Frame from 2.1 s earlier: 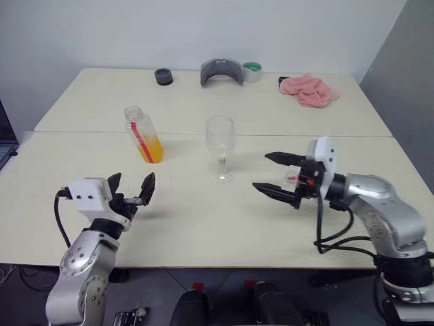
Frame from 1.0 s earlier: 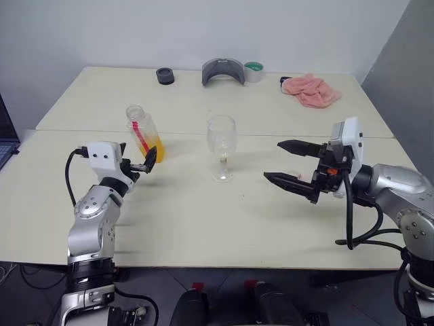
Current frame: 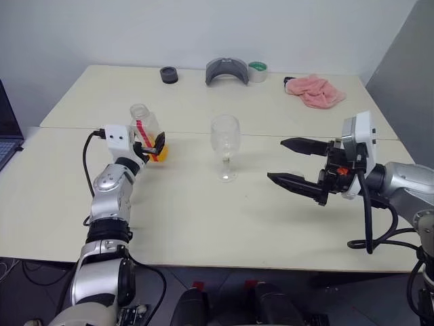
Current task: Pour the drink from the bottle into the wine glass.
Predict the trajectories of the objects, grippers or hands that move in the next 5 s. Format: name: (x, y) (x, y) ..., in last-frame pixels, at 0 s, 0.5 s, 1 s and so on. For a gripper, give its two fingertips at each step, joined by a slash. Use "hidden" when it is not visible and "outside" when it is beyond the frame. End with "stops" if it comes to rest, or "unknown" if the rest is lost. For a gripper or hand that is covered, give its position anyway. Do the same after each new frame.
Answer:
clear plastic juice bottle: (150, 134) (151, 133) (162, 118) (185, 106) (197, 99) (203, 99) (203, 96) (203, 94) (202, 90) (201, 85) (201, 84)
left gripper: (135, 129)/(164, 132) (140, 127)/(165, 128) (152, 111)/(175, 113) (178, 98)/(199, 108) (193, 90)/(210, 105) (205, 88)/(210, 107) (209, 85)/(208, 105) (211, 84)/(207, 104) (212, 80)/(206, 99) (212, 75)/(204, 95) (212, 74)/(204, 94)
right gripper: (267, 175)/(280, 143) (266, 172)/(281, 140) (261, 157)/(279, 127) (255, 140)/(276, 113) (254, 142)/(276, 116) stops

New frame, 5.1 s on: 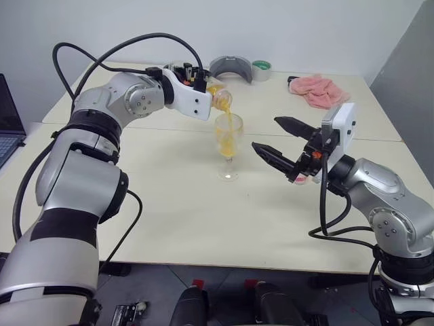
clear plastic juice bottle: (201, 84) (199, 81) (201, 79) (201, 79) (201, 73) (204, 75) (206, 47) (195, 34) (175, 85) (155, 136) (155, 140)
left gripper: (212, 74)/(203, 94) (212, 71)/(202, 90) (214, 67)/(203, 86) (214, 67)/(203, 86) (214, 61)/(203, 81) (216, 62)/(206, 82) (211, 36)/(217, 57) (189, 26)/(213, 41) (166, 76)/(190, 84) (144, 127)/(167, 128) (145, 132)/(171, 133)
right gripper: (252, 143)/(274, 119) (249, 144)/(271, 120) (248, 143)/(271, 117) (248, 144)/(270, 119) (248, 144)/(270, 119) (248, 143)/(270, 117) (248, 146)/(269, 120) (248, 157)/(268, 128) (250, 174)/(266, 142) (252, 192)/(264, 155) (251, 191)/(264, 155)

